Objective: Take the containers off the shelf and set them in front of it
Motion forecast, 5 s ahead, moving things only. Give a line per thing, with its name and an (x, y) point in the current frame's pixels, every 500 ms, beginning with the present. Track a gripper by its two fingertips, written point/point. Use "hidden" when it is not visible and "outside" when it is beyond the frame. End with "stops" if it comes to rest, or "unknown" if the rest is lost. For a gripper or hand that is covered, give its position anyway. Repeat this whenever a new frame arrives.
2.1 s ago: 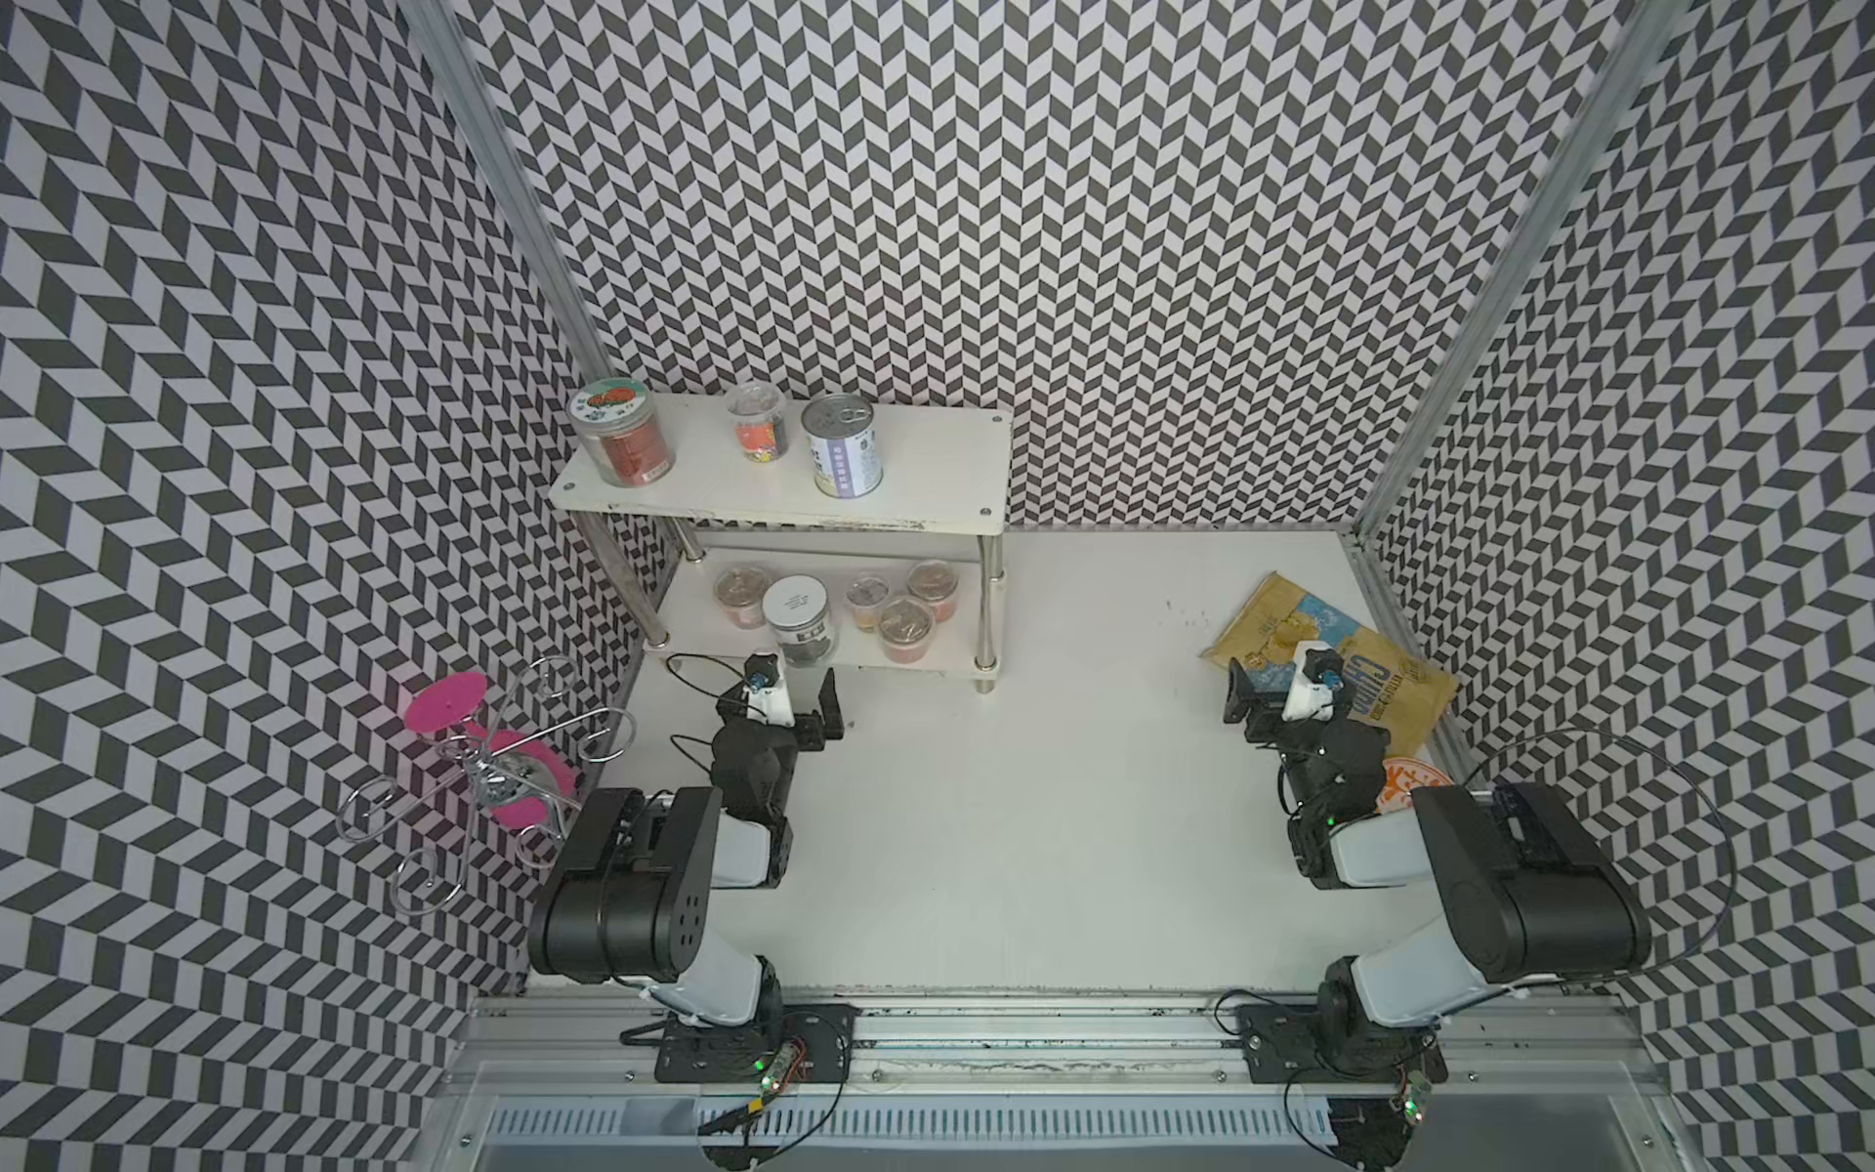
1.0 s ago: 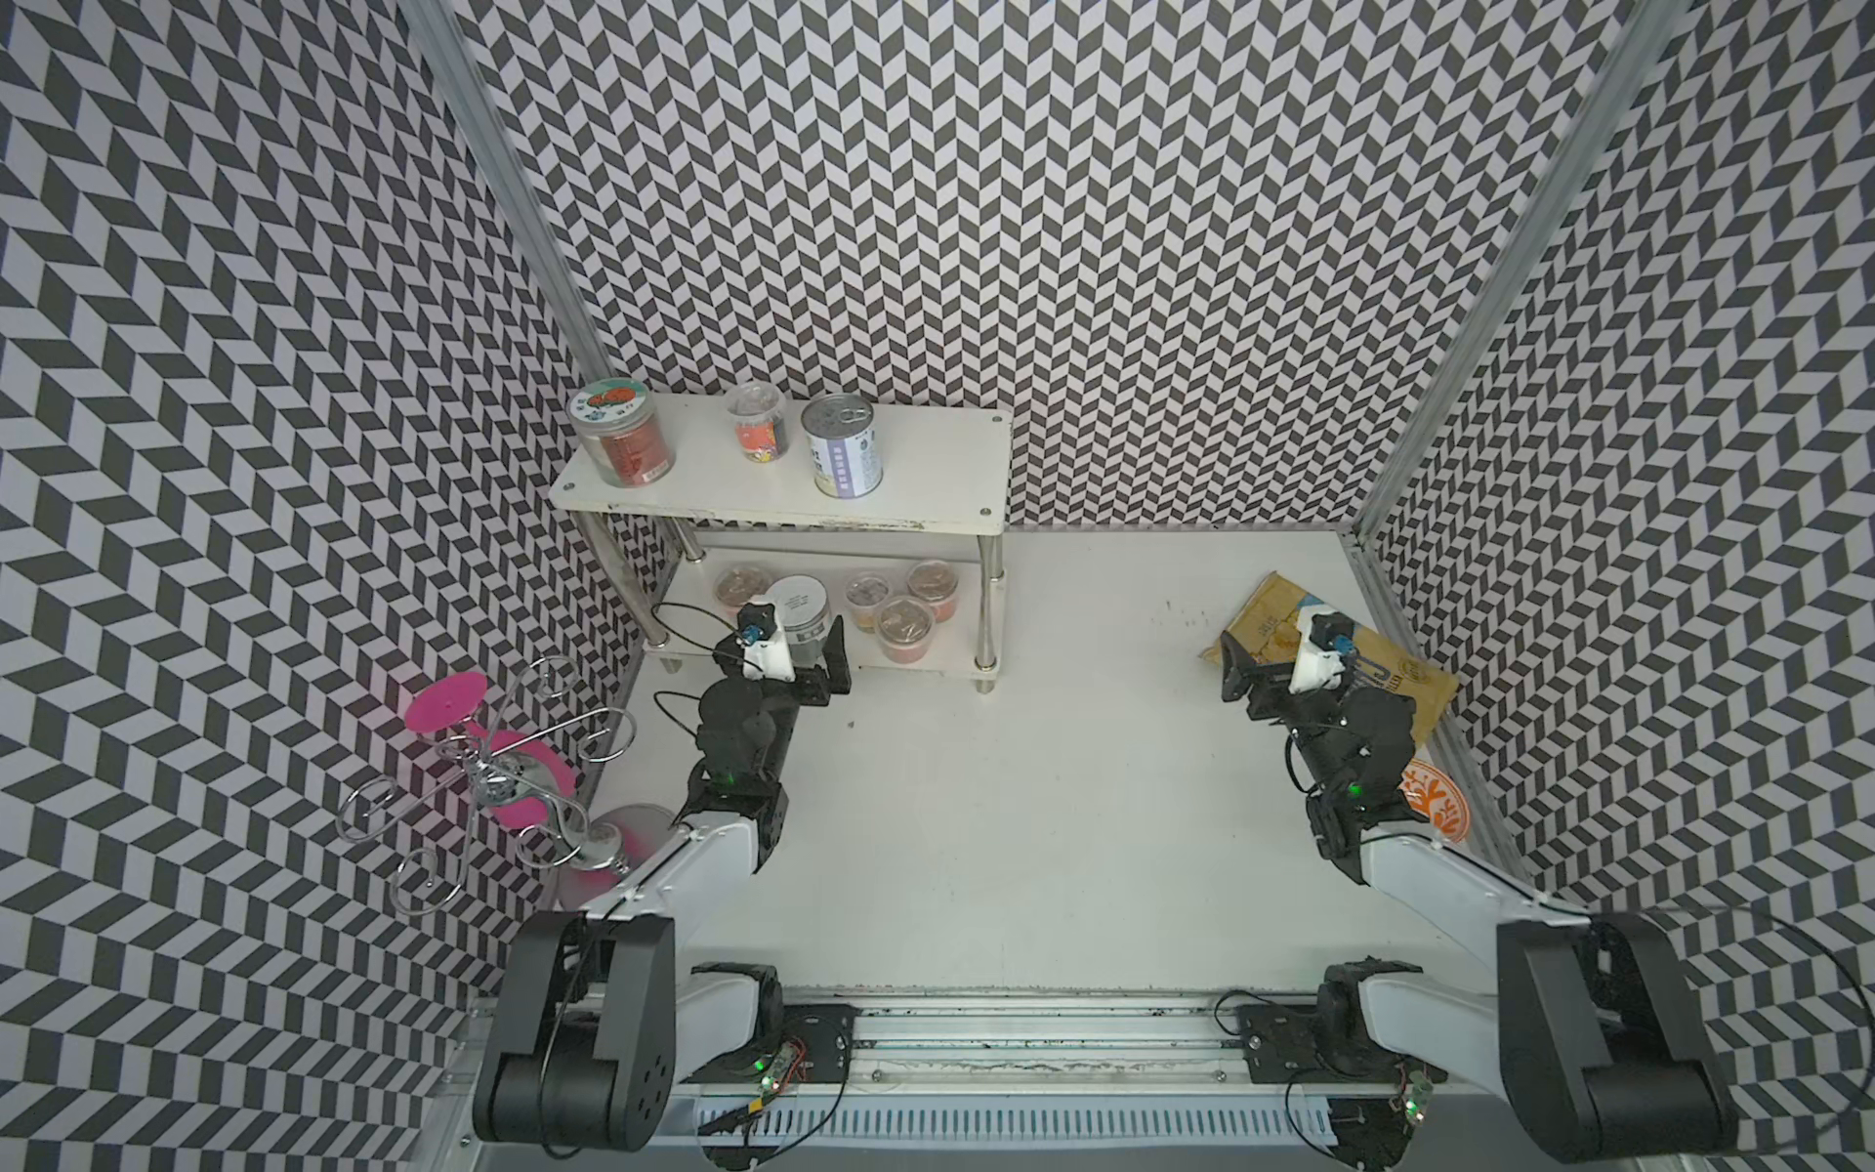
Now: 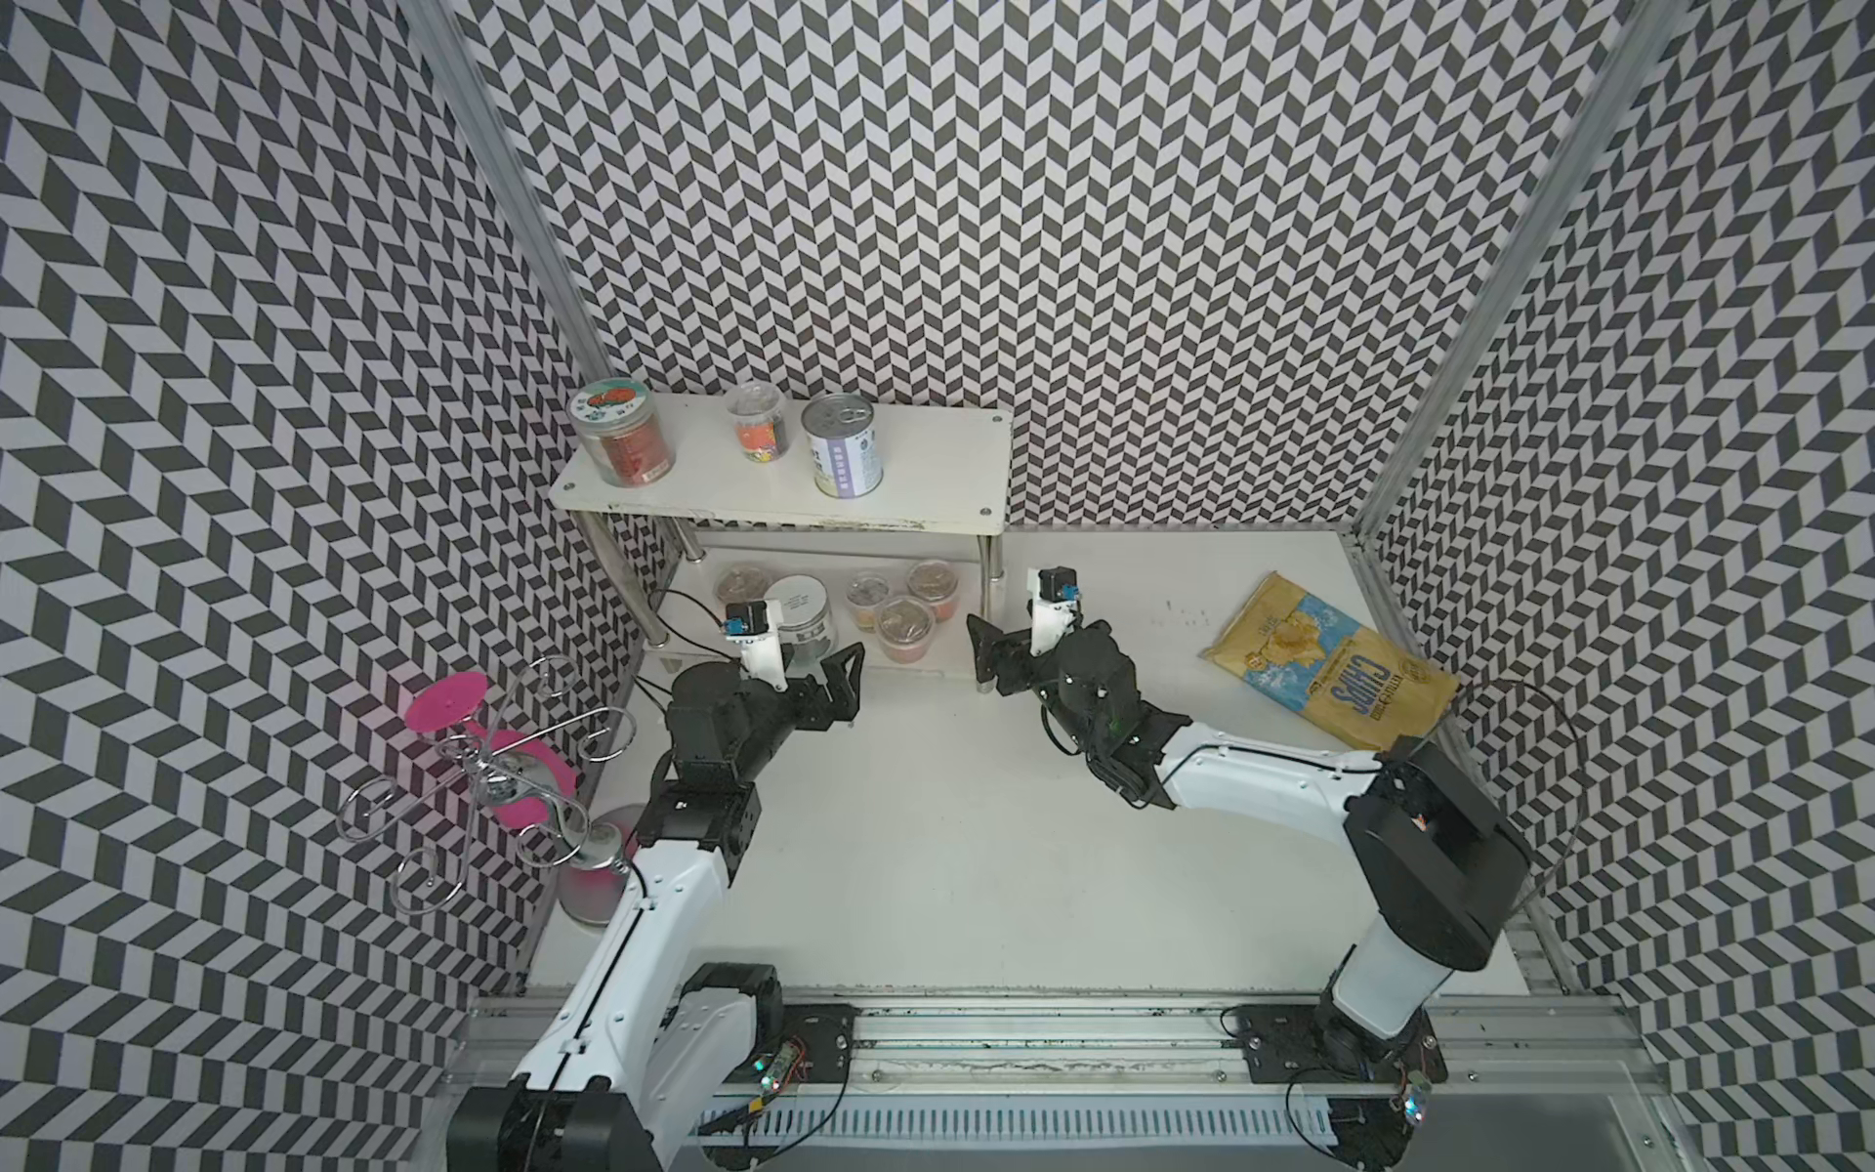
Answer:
white two-tier shelf: (800, 527) (800, 527) (803, 527) (835, 530) (920, 536) (987, 539) (1014, 539) (1017, 539) (1031, 540) (1045, 543) (1049, 545)
large jar with colourful lid: (621, 434) (621, 434) (624, 434) (659, 442) (750, 445) (826, 442) (855, 439) (858, 439) (872, 444) (887, 452) (891, 454)
small clear jar with red label: (756, 422) (756, 422) (762, 422) (794, 428) (885, 431) (958, 434) (987, 434) (990, 434) (1004, 436) (1018, 441) (1019, 442)
metal can with purple and white label: (844, 445) (844, 445) (850, 445) (885, 448) (979, 454) (1055, 460) (1084, 460) (1087, 460) (1102, 462) (1118, 467) (1122, 469)
clear jar with white lid: (800, 621) (800, 621) (806, 621) (835, 624) (908, 627) (967, 633) (990, 633) (993, 633) (1004, 635) (1019, 640) (1022, 642)
small plastic tub with reddish contents: (744, 595) (744, 595) (747, 595) (776, 601) (847, 604) (905, 607) (926, 607) (929, 607) (939, 609) stops
tiny plastic tub with orange contents: (867, 604) (867, 604) (870, 604) (899, 607) (973, 612) (1031, 618) (1055, 618) (1058, 618) (1068, 619) stops
small plastic tub with brown contents: (932, 589) (932, 589) (937, 589) (964, 592) (1034, 595) (1096, 604) (1119, 607) (1122, 607) (1132, 608) stops
small plastic tub with reddish contents: (905, 630) (905, 630) (908, 630) (937, 633) (1011, 636) (1072, 645) (1096, 648) (1099, 648) (1109, 649) (1121, 650) (1125, 650)
robot's left gripper: (795, 648)/(863, 649) (810, 650)/(875, 654) (811, 650)/(876, 655) (813, 650)/(878, 656) (813, 651)/(878, 657) (765, 619)/(832, 624) (784, 585)/(833, 598) (823, 576)/(835, 582) (832, 577)/(839, 580) (848, 591)/(856, 594) (847, 592)/(855, 595)
robot's right gripper: (970, 616)/(1028, 603) (976, 577)/(1004, 573) (988, 573)/(996, 571) (1026, 574)/(1033, 573) (1109, 582)/(1116, 581) (1175, 598)/(1182, 597) (1202, 600)/(1209, 600) (1205, 599)/(1212, 599) (1213, 599)/(1219, 598) (1236, 600)/(1243, 600) (1234, 600)/(1248, 598)

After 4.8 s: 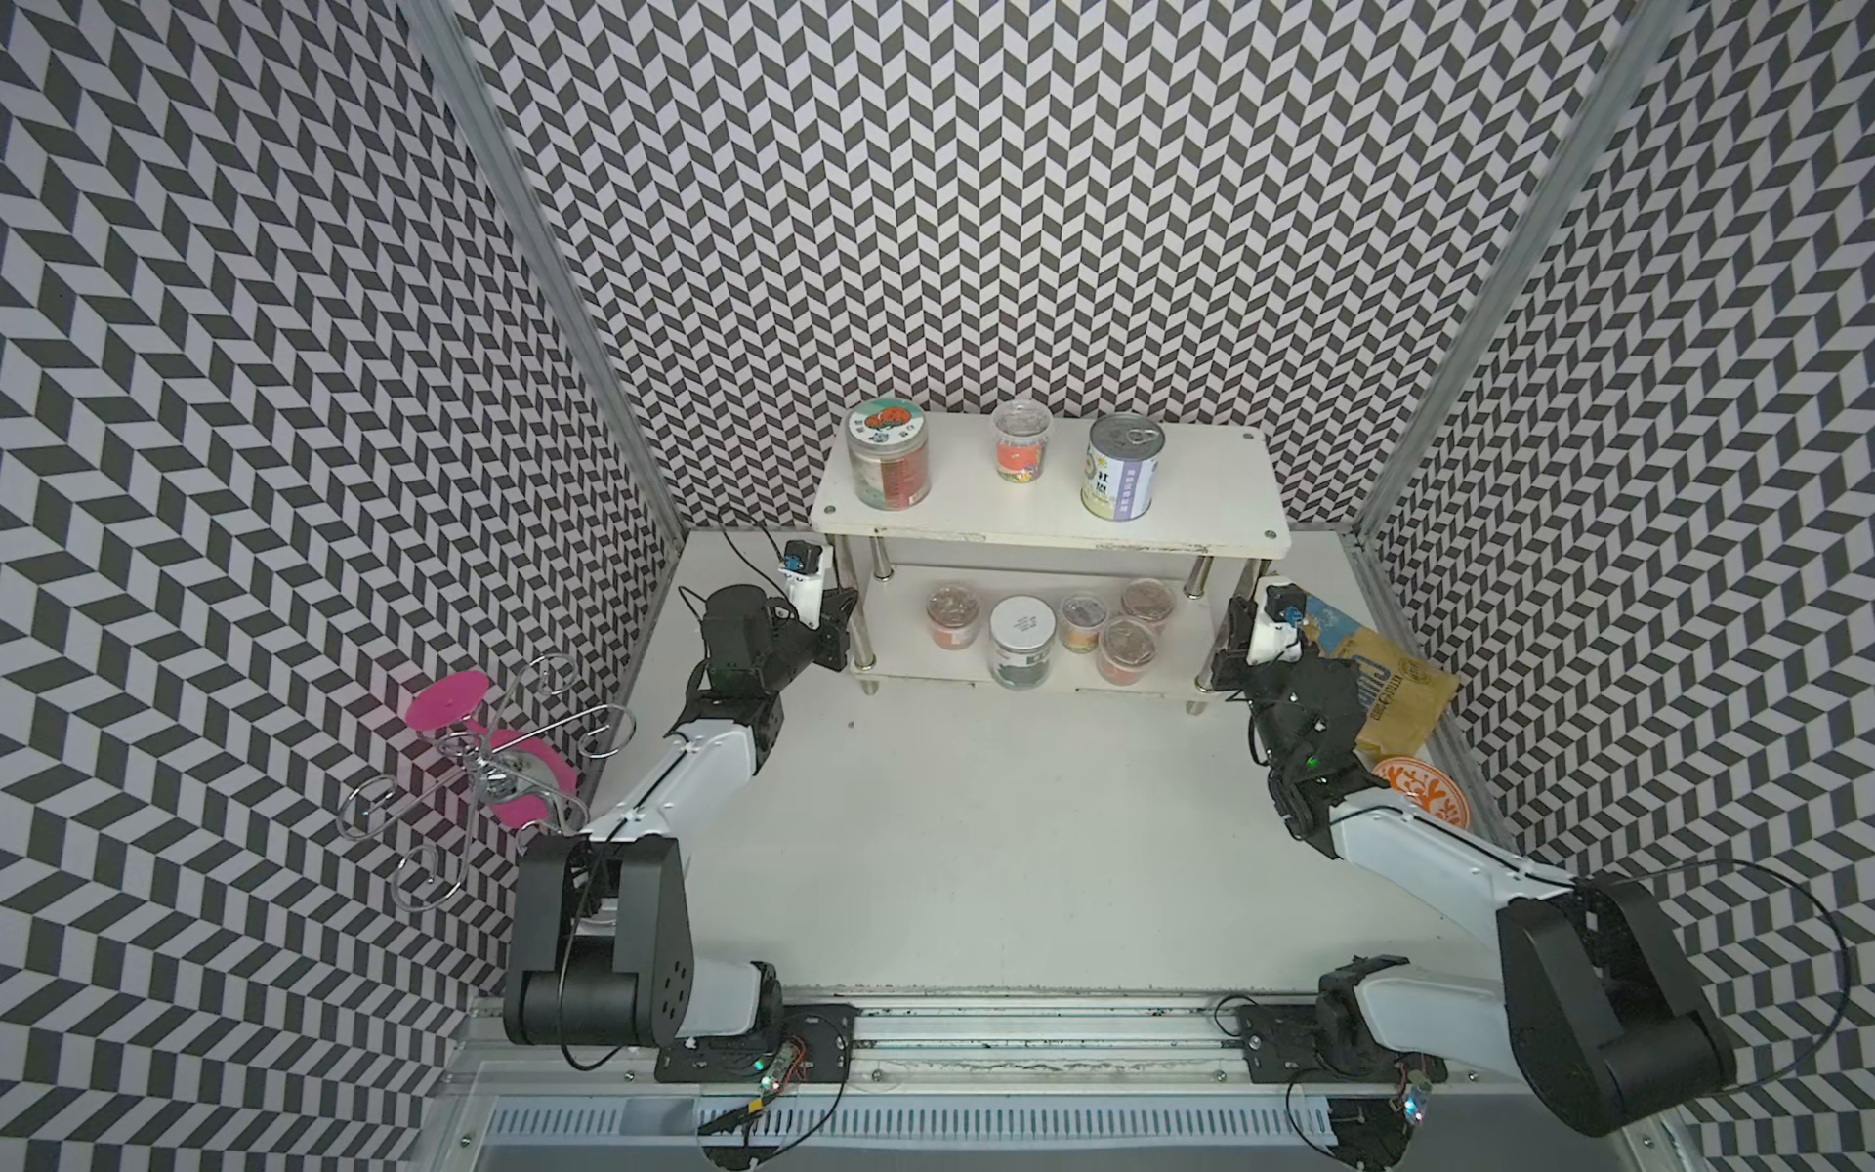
large jar with colourful lid: (891, 454) (891, 454) (891, 454) (891, 454) (891, 454) (891, 451) (895, 461) (911, 603) (925, 737) (915, 756) (906, 776)
robot's left gripper: (847, 592)/(855, 595) (847, 594)/(856, 597) (820, 589)/(858, 600) (787, 522)/(860, 539) (835, 429)/(914, 455) (856, 415)/(932, 438) (864, 414)/(932, 435) (884, 480)/(957, 511) (894, 717)/(959, 735) (873, 753)/(937, 764) (872, 755)/(940, 767)
robot's right gripper: (1235, 600)/(1245, 599) (1234, 599)/(1261, 596) (1224, 603)/(1288, 592) (1186, 618)/(1256, 578) (1173, 652)/(1226, 598) (1179, 646)/(1229, 588) (1178, 643)/(1229, 588) (1170, 651)/(1213, 593) (1159, 675)/(1199, 619) stops

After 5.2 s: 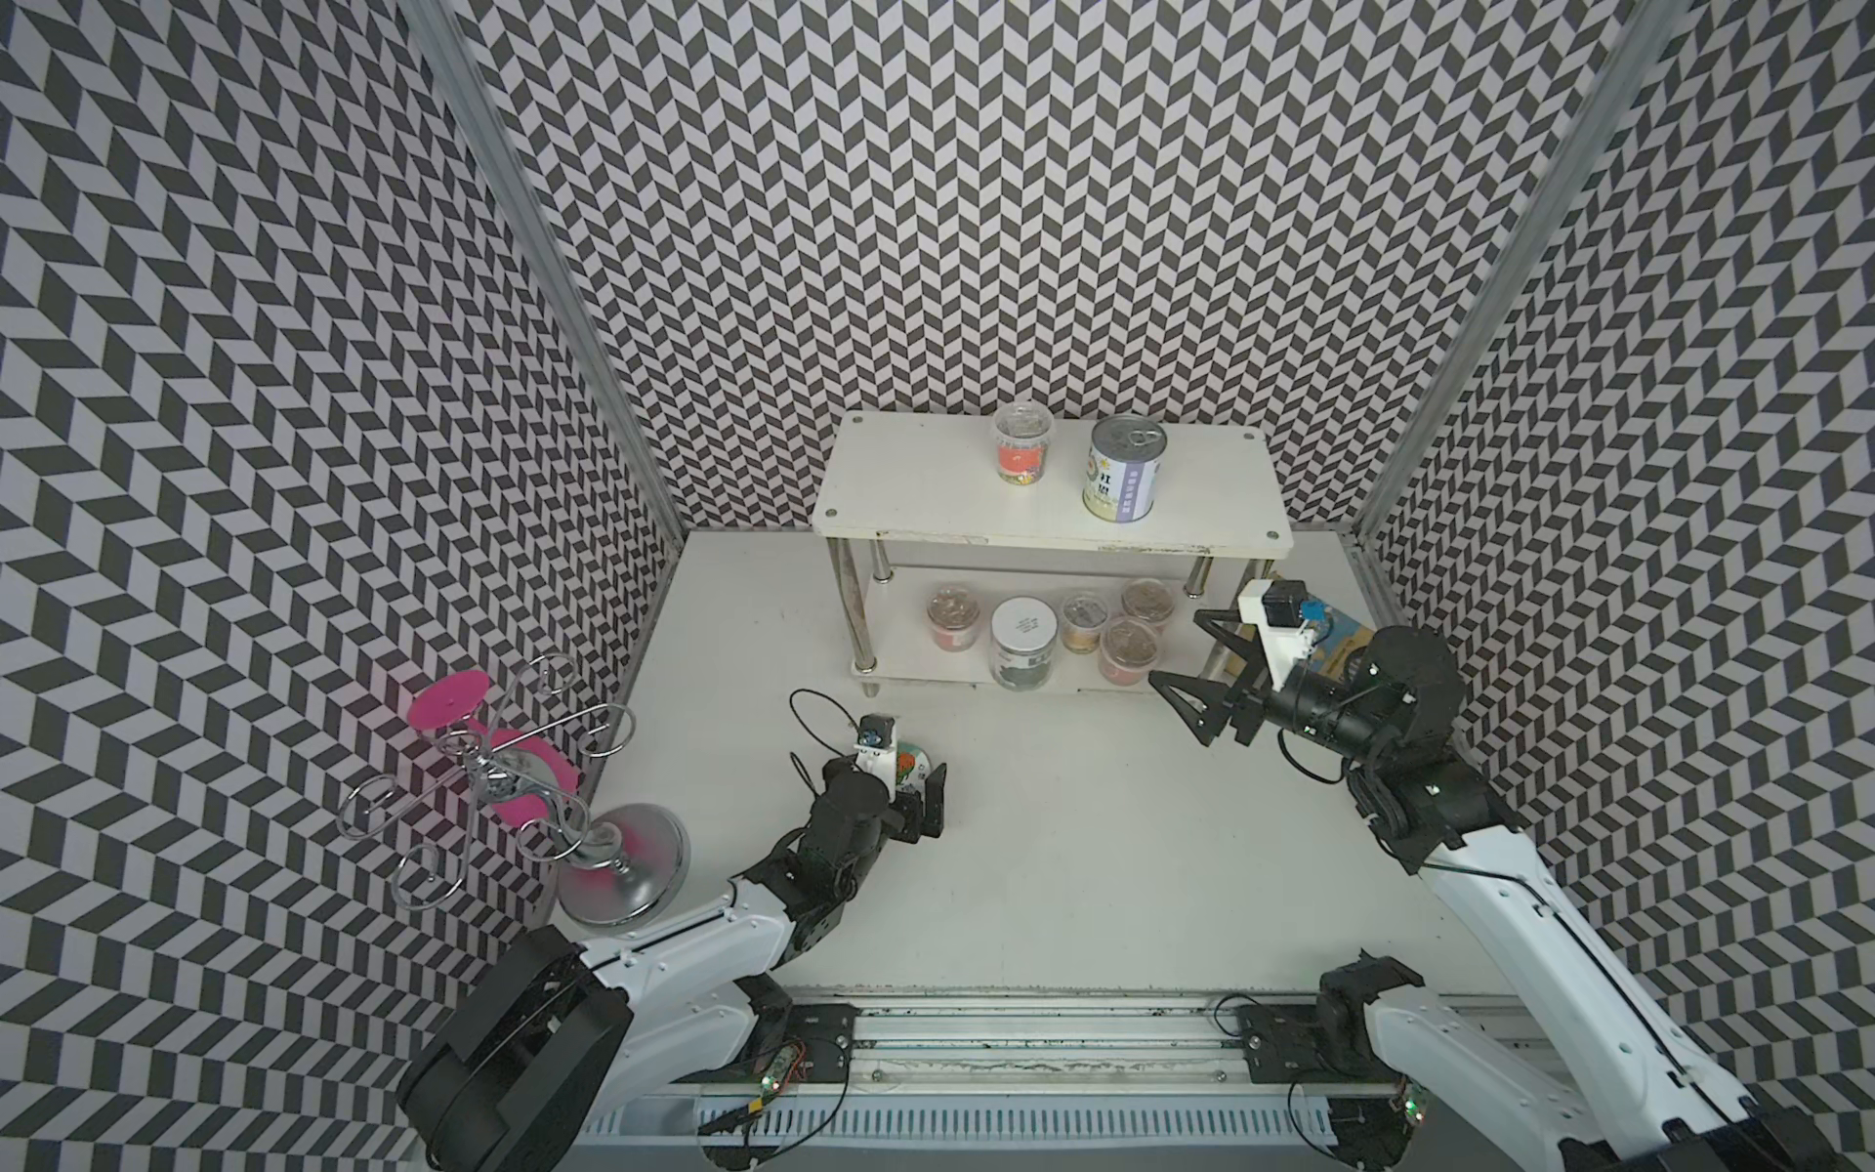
small clear jar with red label: (1019, 442) (1019, 442) (1019, 442) (1019, 442) (1019, 442) (1019, 442) (1018, 442) (1017, 442) (1008, 445) (1014, 478) (1022, 718)
robot's left gripper: (871, 754)/(943, 768) (868, 681)/(947, 698) (930, 502)/(1016, 542) (972, 439)/(1049, 475) (995, 408)/(1070, 441) (1003, 408)/(1069, 435) (1008, 407)/(1059, 428) (1008, 407)/(1053, 425) (1003, 413)/(1048, 431) (1014, 439)/(1061, 462) (1022, 671)/(1066, 701)

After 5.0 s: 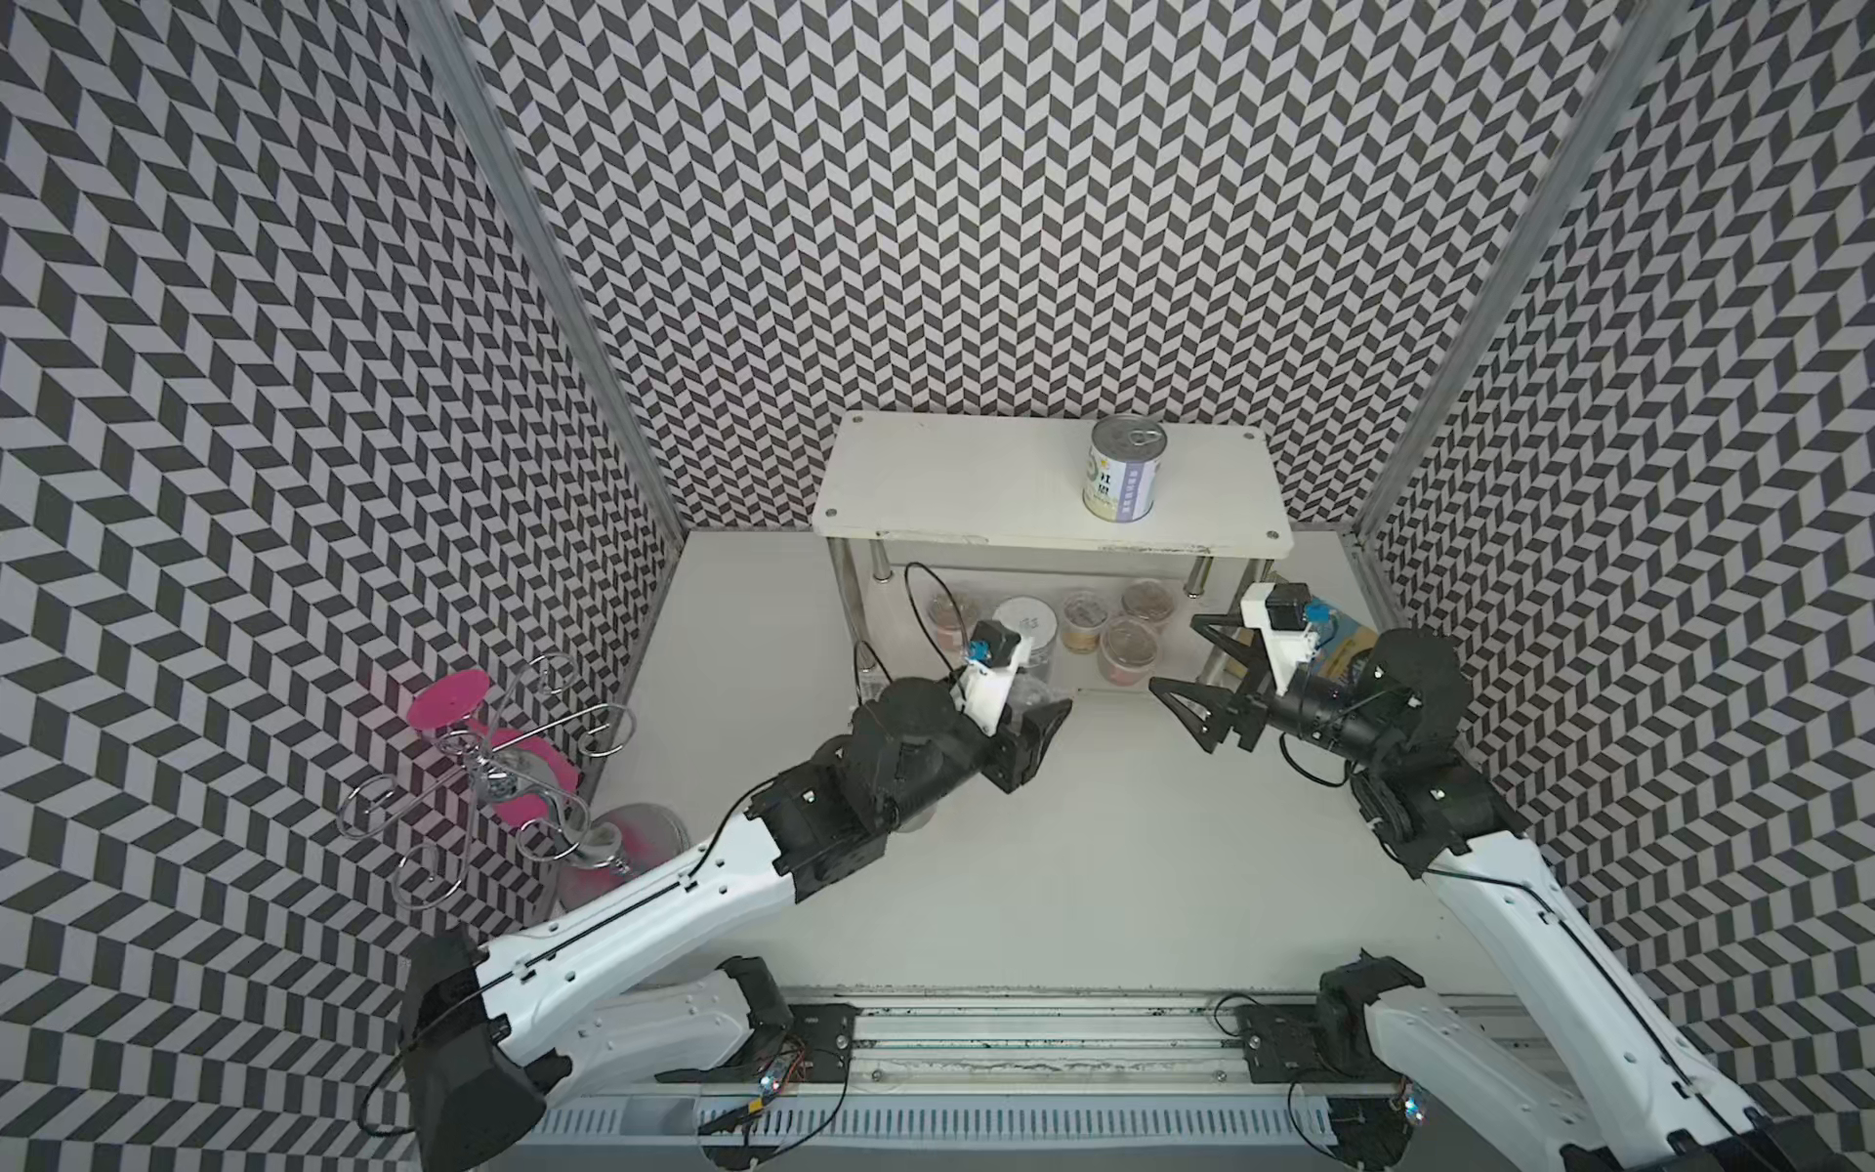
small clear jar with red label: (1022, 718) (1008, 800) stops
metal can with purple and white label: (1122, 469) (1122, 469) (1122, 469) (1122, 469) (1122, 469) (1122, 469) (1122, 469) (1122, 469) (1123, 467) (1128, 466) (1132, 527)
robot's left gripper: (1022, 671)/(1066, 701) (1001, 761)/(1042, 786) (1011, 766)/(1051, 788) (1016, 766)/(1057, 789) (1006, 758)/(1061, 786) (999, 729)/(1069, 764) (962, 624)/(1032, 673) (960, 613)/(1022, 671) (968, 602)/(1030, 657) (967, 583)/(1031, 636) (962, 581)/(1026, 631)
robot's right gripper: (1151, 683)/(1189, 623) (1150, 690)/(1189, 631) (1151, 692)/(1191, 634) (1152, 693)/(1193, 635) (1152, 693)/(1194, 635) (1152, 692)/(1194, 635) (1154, 666)/(1194, 609) (1128, 513)/(1190, 470) (1095, 457)/(1159, 420) (1098, 451)/(1147, 420) (1105, 511)/(1149, 466)

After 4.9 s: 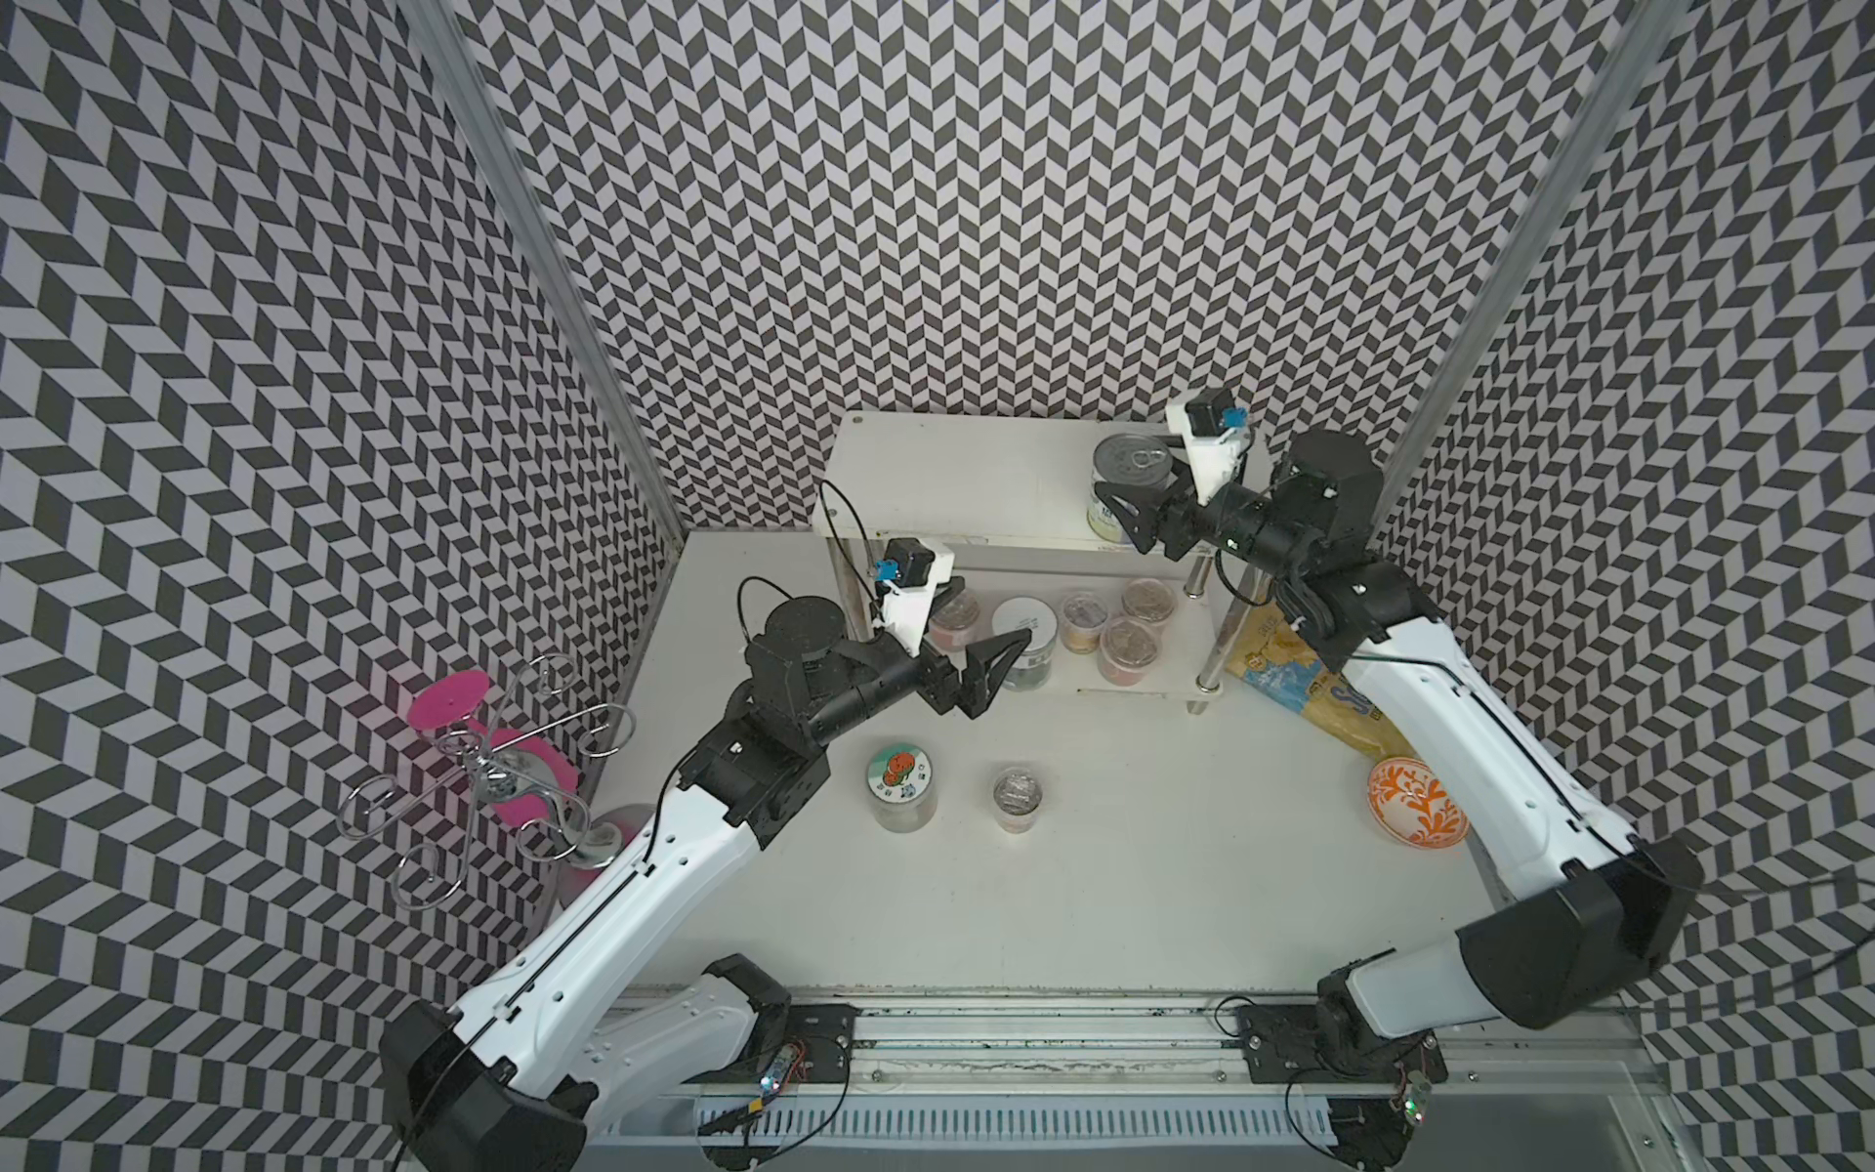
metal can with purple and white label: (1128, 489) (1148, 680) (1124, 778) (1110, 782) (1116, 791) stops
robot's left gripper: (963, 582)/(1028, 633) (964, 598)/(1025, 649) (960, 628)/(1018, 677) (957, 629)/(1015, 677) (955, 630)/(1013, 678) (955, 633)/(1013, 681) (951, 640)/(1008, 687) (951, 654)/(1007, 700) stops
robot's right gripper: (1098, 484)/(1143, 445) (1135, 688)/(1172, 634) (1093, 797)/(1128, 756) (1080, 785)/(1120, 750) (1081, 792)/(1127, 756) (1087, 776)/(1145, 735) (1117, 704)/(1183, 658) (1121, 687)/(1180, 631) (1106, 683)/(1161, 629) (1038, 682)/(1092, 635) (1004, 663)/(1063, 630)

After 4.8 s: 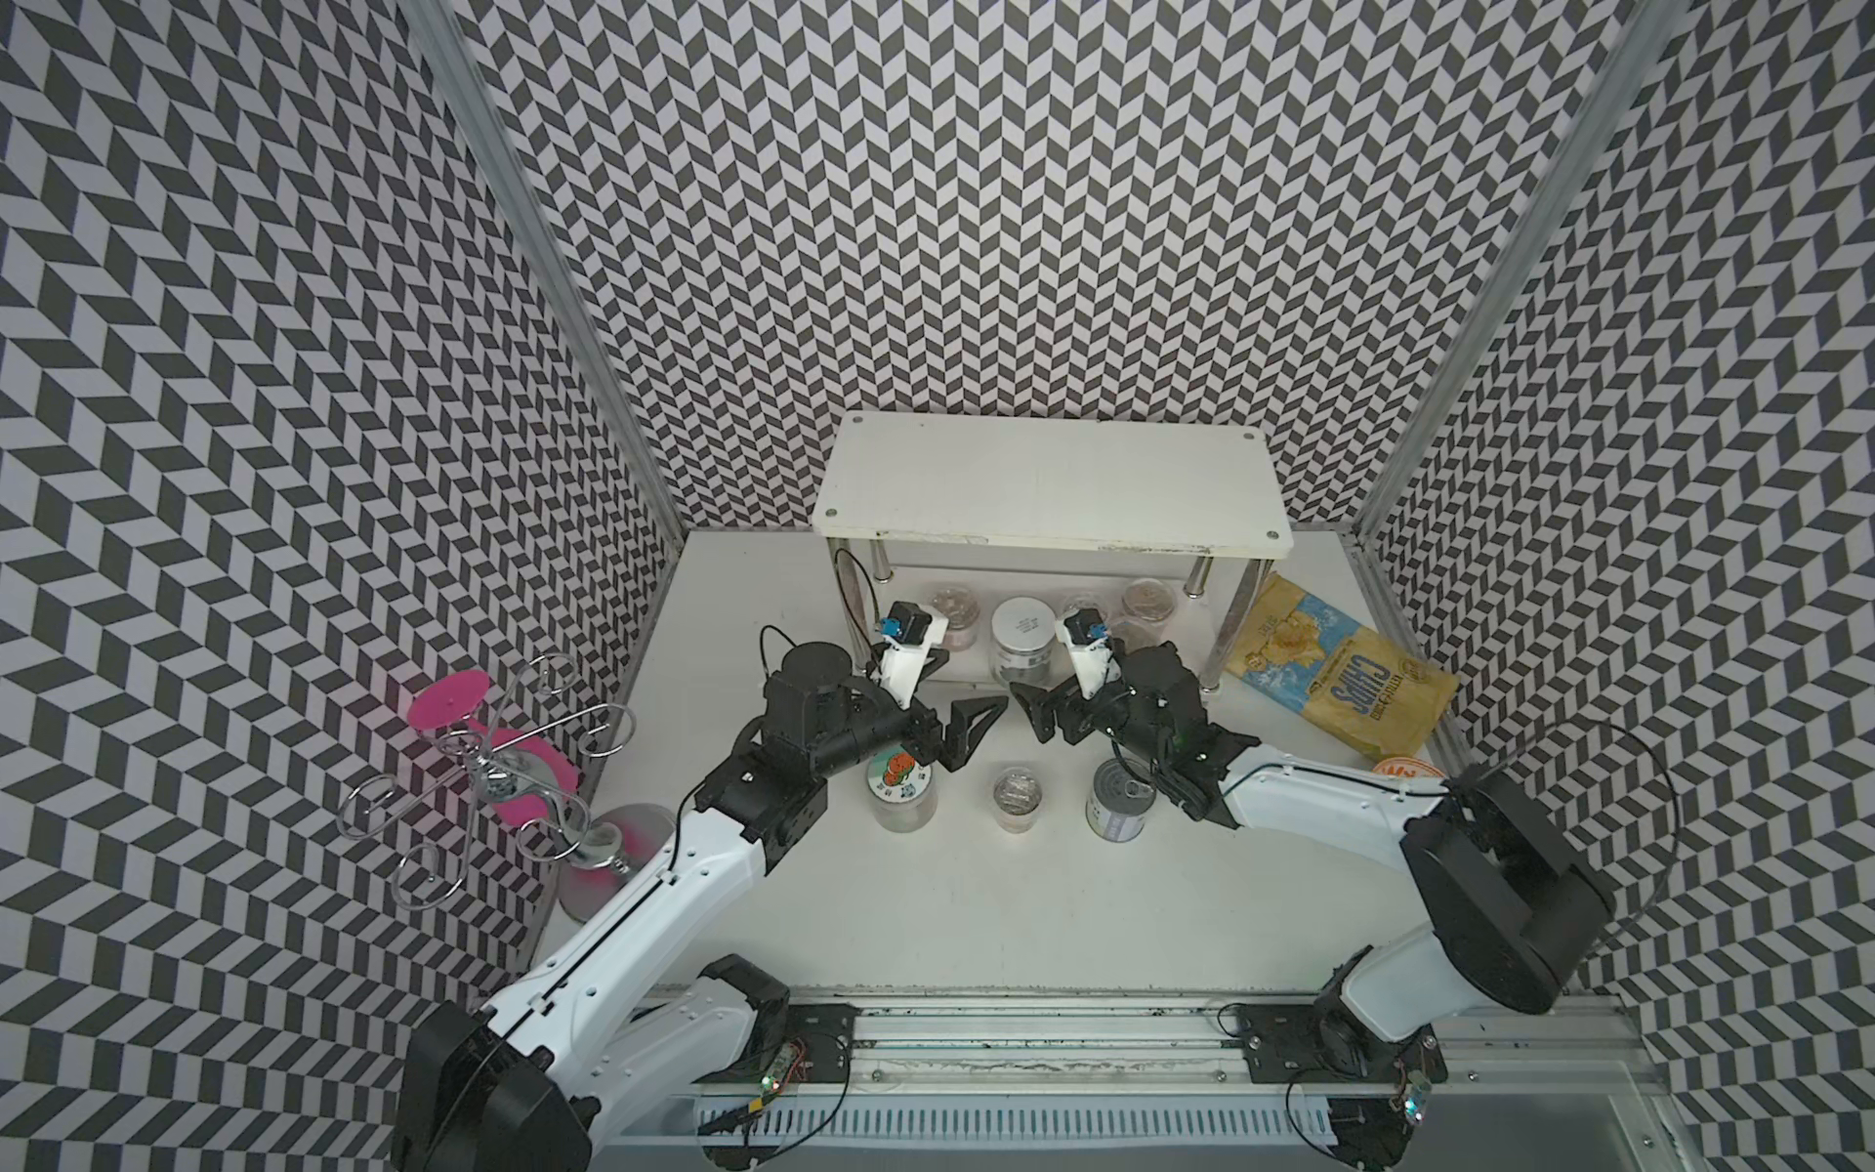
clear jar with white lid: (1022, 642) (1022, 642) (1024, 642) (1043, 656) (1138, 692) (1213, 734) (1229, 772) (1229, 792) stops
robot's right gripper: (1013, 683)/(1070, 645) (992, 649)/(1051, 621) (987, 632)/(1039, 609) (997, 653)/(1047, 622) (1090, 694)/(1150, 663) (1200, 718)/(1270, 720) (1200, 741)/(1267, 758) (1216, 753)/(1282, 777) (1208, 751)/(1283, 778) (1219, 705)/(1298, 730) (1186, 702)/(1267, 688)

